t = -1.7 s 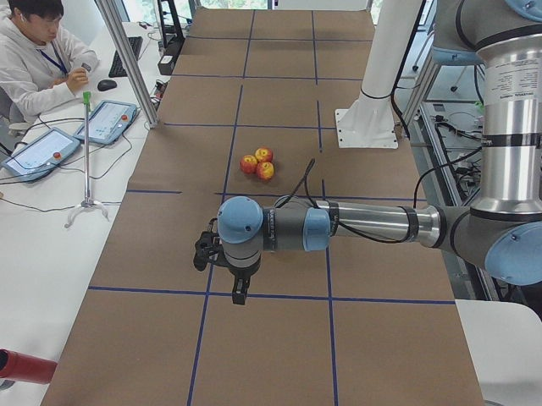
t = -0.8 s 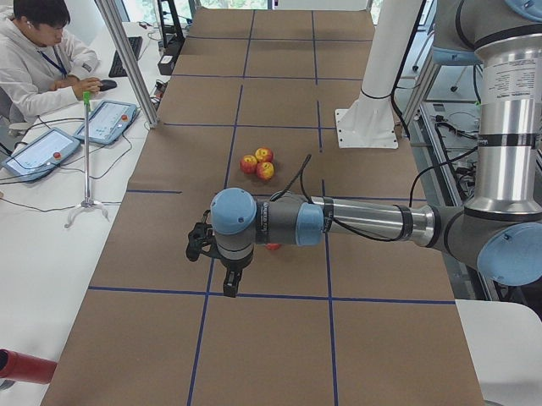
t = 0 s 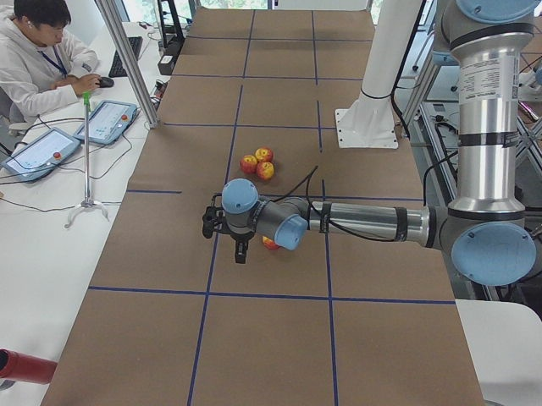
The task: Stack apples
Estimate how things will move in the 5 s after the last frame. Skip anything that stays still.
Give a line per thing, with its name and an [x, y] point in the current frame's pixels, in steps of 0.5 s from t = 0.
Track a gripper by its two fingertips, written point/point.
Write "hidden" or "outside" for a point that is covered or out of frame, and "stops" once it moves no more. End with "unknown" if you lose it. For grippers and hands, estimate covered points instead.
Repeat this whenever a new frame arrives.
red-yellow apple: [272, 239] [272, 239] [272, 239] [272, 239] [272, 236] [273, 232] [273, 227] [260, 184] [256, 167] [258, 161] [259, 156]
gripper: [240, 262]/[242, 248] [251, 254]/[253, 240] [259, 249]/[261, 235] [262, 252]/[264, 238] [266, 251]/[267, 236] [270, 246]/[270, 231] [274, 241]/[273, 227] [262, 197]/[260, 184] [258, 178]/[257, 166] [260, 172]/[258, 161] [261, 166]/[259, 155]

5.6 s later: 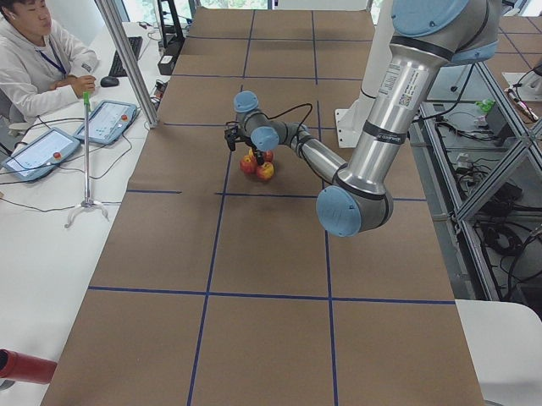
gripper: [260, 164]/[259, 153] [260, 164]/[259, 153] [260, 163]/[259, 152] [255, 167]/[255, 156] [245, 178]/[245, 166] [238, 211]/[239, 198] [234, 264]/[236, 249] [230, 301]/[234, 285] [227, 300]/[230, 284] [225, 298]/[228, 281] [225, 293]/[228, 277]

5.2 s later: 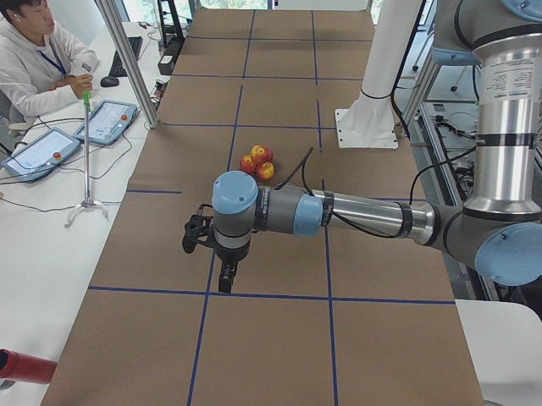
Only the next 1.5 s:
gripper: [224, 292]/[228, 276] [222, 287]/[225, 271] [222, 282]/[225, 267] [223, 278]/[227, 262]

